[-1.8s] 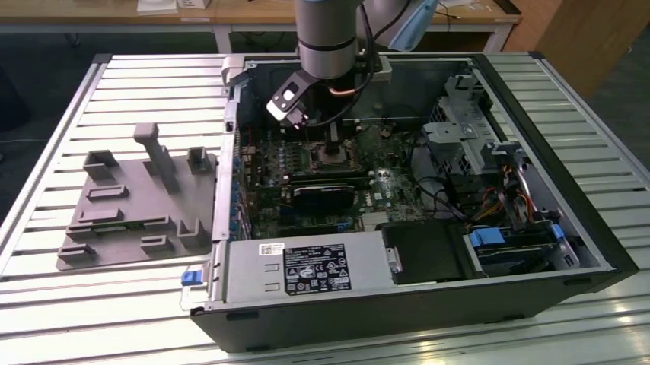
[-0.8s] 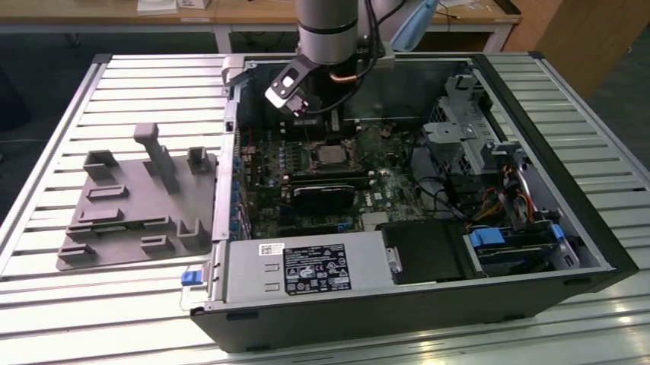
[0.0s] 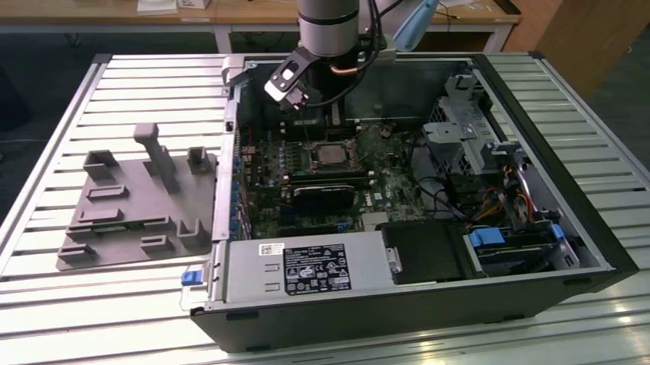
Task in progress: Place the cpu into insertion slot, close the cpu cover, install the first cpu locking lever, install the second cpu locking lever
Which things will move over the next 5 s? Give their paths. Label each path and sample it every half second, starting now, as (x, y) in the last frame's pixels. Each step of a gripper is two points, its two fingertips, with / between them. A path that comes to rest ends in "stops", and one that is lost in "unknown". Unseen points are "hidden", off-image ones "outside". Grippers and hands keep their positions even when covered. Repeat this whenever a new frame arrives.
gripper: (334, 143)/(334, 143) (334, 143)/(334, 143) (334, 143)/(334, 143) (334, 143)/(334, 143) (335, 140)/(335, 140) (335, 136)/(335, 136) (335, 134)/(335, 134) (335, 134)/(335, 134) (339, 134)/(339, 134) (348, 134)/(348, 134) (357, 133)/(357, 133)

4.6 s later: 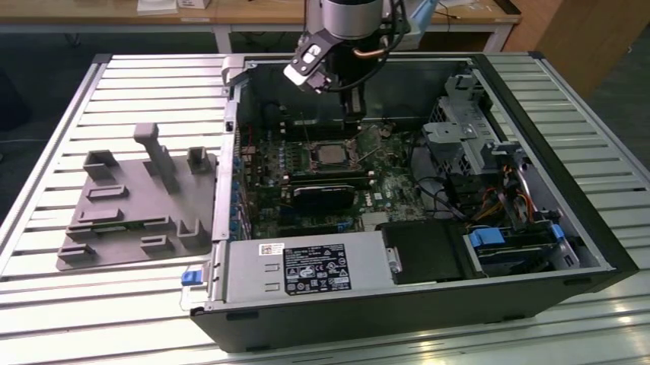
gripper: (350, 134)/(350, 134) (359, 133)/(359, 133) (368, 133)/(368, 133) (379, 132)/(379, 132) (389, 132)/(389, 132) (392, 134)/(392, 134) (392, 138)/(392, 138) (391, 141)/(391, 141) (391, 142)/(391, 142) (388, 143)/(388, 143) (381, 143)/(381, 143)

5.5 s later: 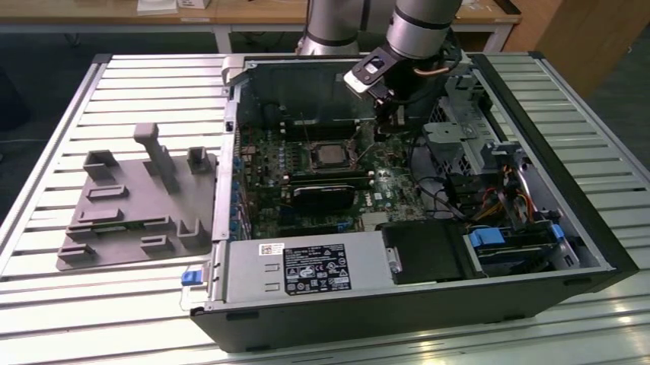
metal cpu cover: (364, 144) (362, 144) (360, 143) (357, 143) (354, 142) (350, 141) (347, 141) (343, 142) (338, 147) (334, 150) (333, 152)
gripper: (376, 144)/(376, 144) (376, 144)/(376, 144) (372, 144)/(372, 144) (367, 144)/(367, 144) (362, 145)/(362, 144) (358, 145)/(358, 145) (355, 145)/(355, 145) (354, 145)/(354, 145) (348, 146)/(348, 146) (344, 148)/(344, 148) (343, 150)/(343, 150)

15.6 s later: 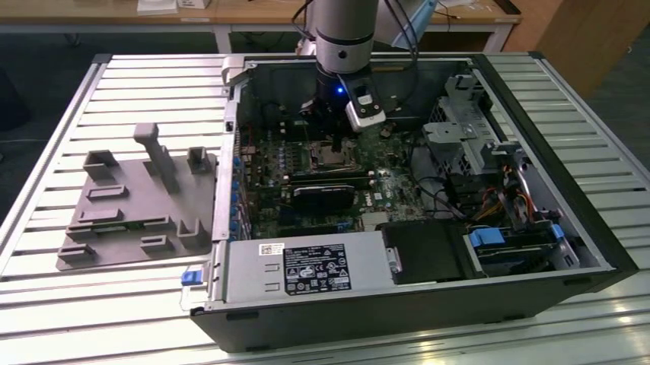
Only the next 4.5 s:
gripper: (337, 152)/(337, 152) (337, 152)/(336, 152) (336, 153)/(336, 153) (333, 154)/(333, 154) (330, 154)/(330, 154) (327, 155)/(327, 155) (324, 156)/(324, 156) stops

